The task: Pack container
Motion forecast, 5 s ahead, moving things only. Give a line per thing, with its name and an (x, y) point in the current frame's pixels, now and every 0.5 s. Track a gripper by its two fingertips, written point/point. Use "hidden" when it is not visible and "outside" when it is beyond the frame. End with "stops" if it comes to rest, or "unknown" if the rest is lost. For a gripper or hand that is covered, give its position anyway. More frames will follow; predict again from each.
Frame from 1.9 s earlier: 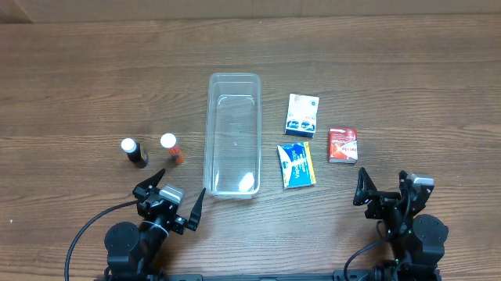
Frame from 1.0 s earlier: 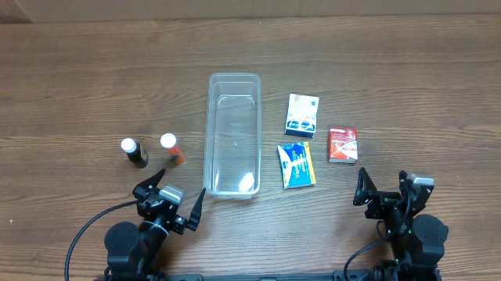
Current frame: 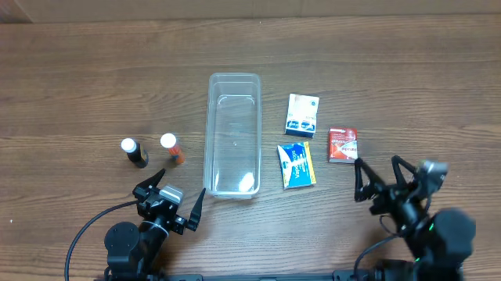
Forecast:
white and navy plaster box: (302, 116) (302, 116) (294, 110) (273, 95) (252, 81) (236, 106) (229, 116) stops
blue and yellow VapoDrops box: (297, 165) (297, 165) (297, 165) (297, 165) (297, 165) (297, 165) (297, 165) (297, 165) (305, 167) (263, 113) (253, 130)
robot's right gripper: (356, 162)/(392, 159) (323, 83)/(357, 90) (289, 119)/(324, 124) (296, 122)/(319, 126) (245, 97)/(273, 95) (221, 112)/(247, 113) (260, 100)/(301, 101) (285, 165)/(320, 158) (294, 172)/(320, 169) (256, 118)/(284, 114) (225, 148)/(252, 148)

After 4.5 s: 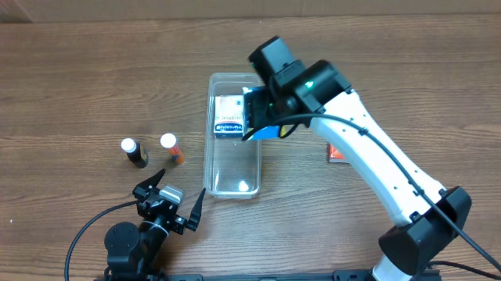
blue and yellow VapoDrops box: (263, 113) (253, 130) (243, 146) (236, 159) stops
red medicine box: (342, 145) (342, 145) (342, 145) (343, 145) (345, 146) (315, 102) (230, 114) (229, 111) stops
robot's left gripper: (164, 172)/(202, 189) (164, 172)/(202, 189) (164, 172)/(202, 189) (164, 172)/(202, 189) (164, 172)/(202, 189) (164, 172)/(202, 189) (164, 172)/(202, 189) (164, 172)/(202, 189) (163, 171)/(202, 188) (113, 159)/(163, 160) (98, 117)/(148, 113)
robot's right gripper: (256, 118)/(284, 114) (225, 148)/(252, 148) (222, 159)/(256, 156) (325, 107)/(366, 113) (332, 148)/(363, 151) (293, 105)/(322, 105) (221, 118)/(249, 114) (230, 105)/(268, 99) (386, 78)/(426, 100) stops

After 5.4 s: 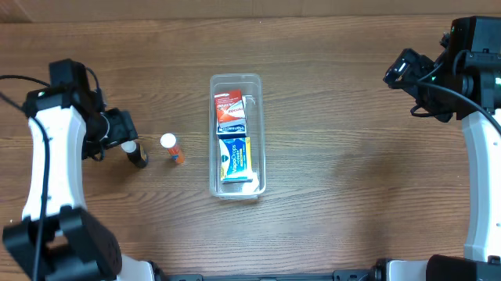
dark bottle with white cap: (135, 153) (135, 153) (141, 154) hidden hidden hidden (254, 102) stops
robot's left gripper: (100, 150)/(131, 136) (124, 155)/(139, 149) (132, 147)/(141, 145) (122, 101)/(133, 98) (245, 95)/(255, 94) (245, 105)/(261, 102) (210, 70)/(235, 68) (156, 98)/(176, 95) (154, 110)/(181, 107) (155, 145)/(184, 142) (162, 146)/(174, 145)

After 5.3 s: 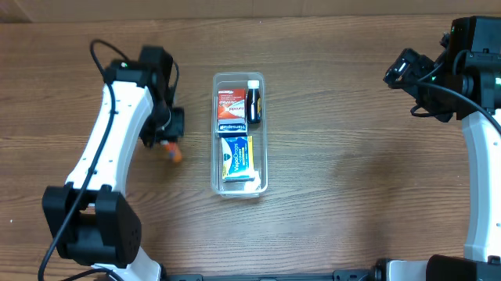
orange tube with white cap: (171, 147) (218, 129) (258, 115) (259, 122) stops
robot's left gripper: (162, 142)/(171, 142) (240, 97)/(250, 99) (251, 111)/(260, 113) (251, 119)/(261, 122) (235, 109)/(274, 118) (118, 121)/(179, 119) (42, 230)/(102, 213) (128, 150)/(177, 149) (140, 183)/(181, 182) (144, 181)/(184, 180) (144, 181)/(184, 180)

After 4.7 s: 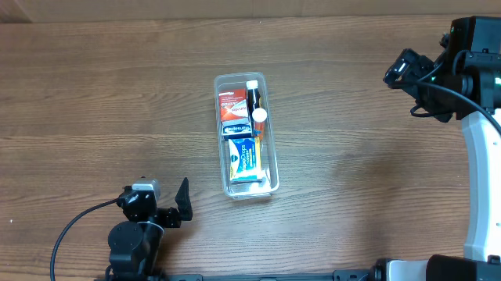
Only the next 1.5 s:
robot's right gripper: (388, 78)/(427, 101) (399, 79)/(445, 97) (372, 172)/(416, 175) (356, 173)/(395, 172)

